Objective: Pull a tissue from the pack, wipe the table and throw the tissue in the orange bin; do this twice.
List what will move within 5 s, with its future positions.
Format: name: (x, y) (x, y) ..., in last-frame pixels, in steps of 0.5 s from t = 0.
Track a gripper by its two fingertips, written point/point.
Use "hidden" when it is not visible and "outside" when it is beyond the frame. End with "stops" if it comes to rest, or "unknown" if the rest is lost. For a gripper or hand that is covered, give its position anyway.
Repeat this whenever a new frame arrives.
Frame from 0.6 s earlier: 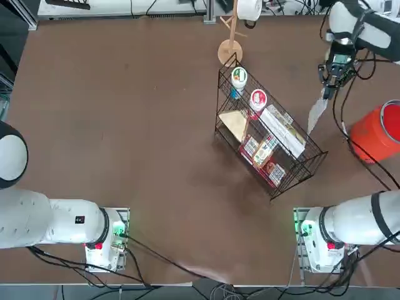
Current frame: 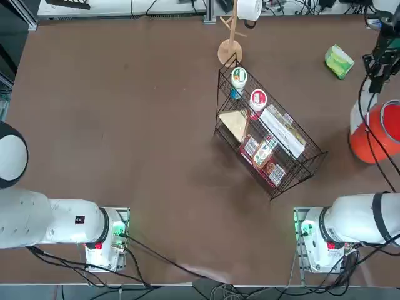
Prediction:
white tissue: (361, 109) hidden hidden (398, 116) (396, 115) (394, 125) hidden hidden hidden hidden hidden
right gripper: (372, 92)/(376, 92) outside outside outside outside (398, 98)/(399, 99) (395, 86)/(399, 87) (392, 60)/(399, 61) (384, 37)/(399, 39) outside outside

